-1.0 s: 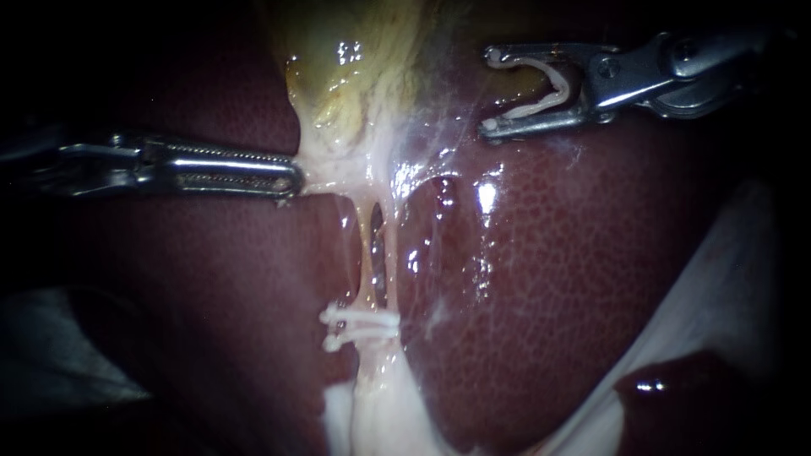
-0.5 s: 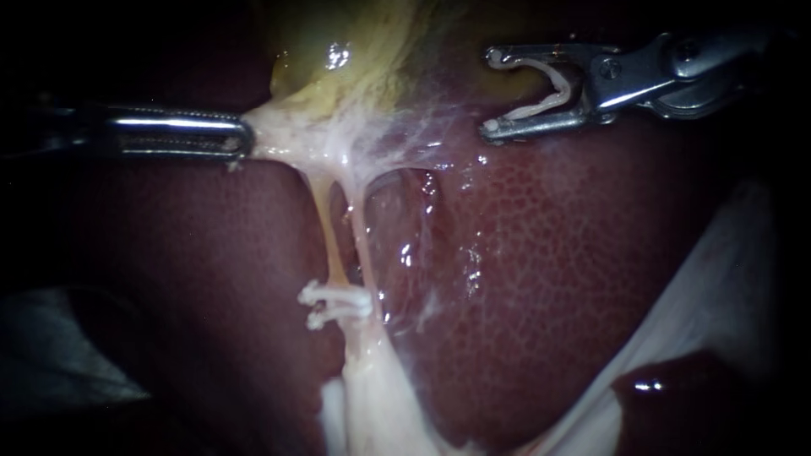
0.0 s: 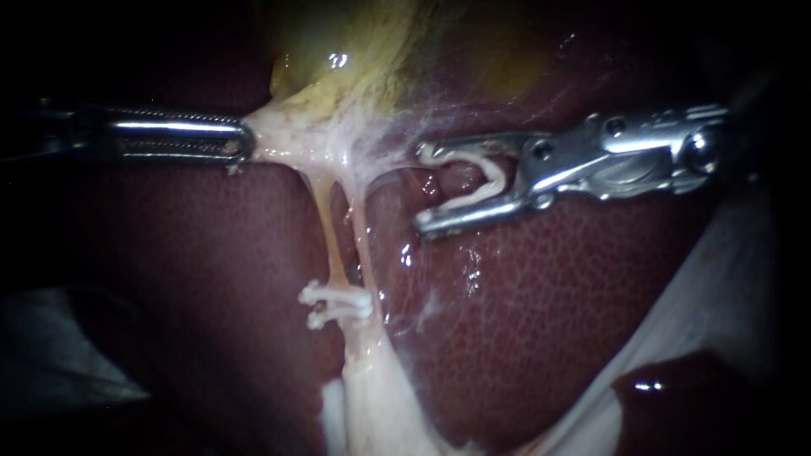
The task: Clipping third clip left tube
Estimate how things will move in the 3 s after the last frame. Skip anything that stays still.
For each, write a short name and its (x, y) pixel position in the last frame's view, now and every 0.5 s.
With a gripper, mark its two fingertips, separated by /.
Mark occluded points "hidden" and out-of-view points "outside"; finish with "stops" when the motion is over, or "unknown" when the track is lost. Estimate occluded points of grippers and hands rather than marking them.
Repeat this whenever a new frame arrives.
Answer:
white surgical clip: (468, 186) (394, 246) (380, 241) (360, 244) (338, 243) (323, 240) (320, 233)
right gripper: (419, 152)/(417, 224) (346, 214)/(350, 282) (335, 214)/(338, 275) (313, 219)/(321, 277) (289, 217)/(296, 277) (274, 233)/(276, 262) (270, 231)/(272, 249)

